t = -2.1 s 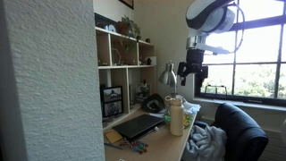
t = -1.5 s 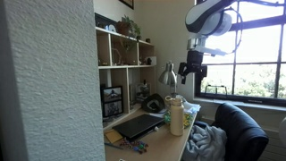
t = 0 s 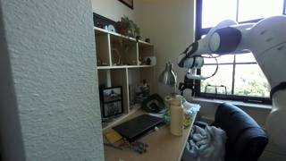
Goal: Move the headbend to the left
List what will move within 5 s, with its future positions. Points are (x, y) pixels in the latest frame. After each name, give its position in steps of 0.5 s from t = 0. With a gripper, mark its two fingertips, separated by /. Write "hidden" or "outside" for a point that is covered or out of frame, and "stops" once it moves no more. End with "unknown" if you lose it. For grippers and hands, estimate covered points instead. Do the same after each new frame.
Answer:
gripper: (192, 96)/(182, 95) (192, 103)/(183, 102) (192, 103)/(182, 102) (193, 109)/(183, 109) (196, 114)/(186, 114) (195, 118)/(185, 118) (193, 119)/(183, 119) (190, 120)/(185, 120) (188, 120)/(187, 120) (188, 119)/(188, 119) (189, 115)/(189, 115)

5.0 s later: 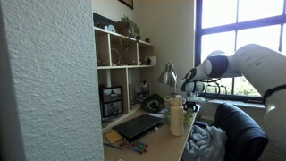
green floral headband: (180, 117) (180, 115) (181, 116) (181, 117) (181, 118) (185, 119) (190, 117) (194, 113) (194, 111) (191, 110) (189, 109)
beige water bottle: (177, 117) (177, 117) (177, 117) (177, 117) (177, 117) (194, 139) hidden hidden hidden hidden hidden
silver desk lamp: (170, 88) (172, 88) (173, 88) (175, 89) stops
gripper: (189, 115)/(189, 115) (190, 113)/(189, 113) (193, 114)/(192, 114) (191, 118)/(190, 118) (189, 120)/(188, 120) (193, 118)/(192, 118) (196, 115)/(195, 115) (194, 109)/(193, 109) (194, 103)/(193, 103) (194, 99)/(194, 99) (185, 101)/(184, 101)

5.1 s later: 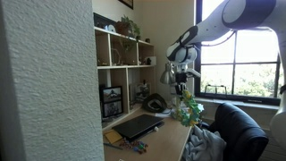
green floral headband: (188, 109) (174, 118) (160, 127) (151, 134) (149, 136) (149, 136) (142, 143) (139, 146) stops
gripper: (183, 101)/(183, 101) (168, 107)/(167, 107) (154, 118)/(153, 118) (144, 125)/(144, 125) (142, 127)/(137, 128) (147, 121)/(139, 123) (155, 113)/(148, 114) (161, 107)/(154, 106) (176, 99)/(168, 100) (188, 95)/(179, 96) (198, 94)/(188, 94)

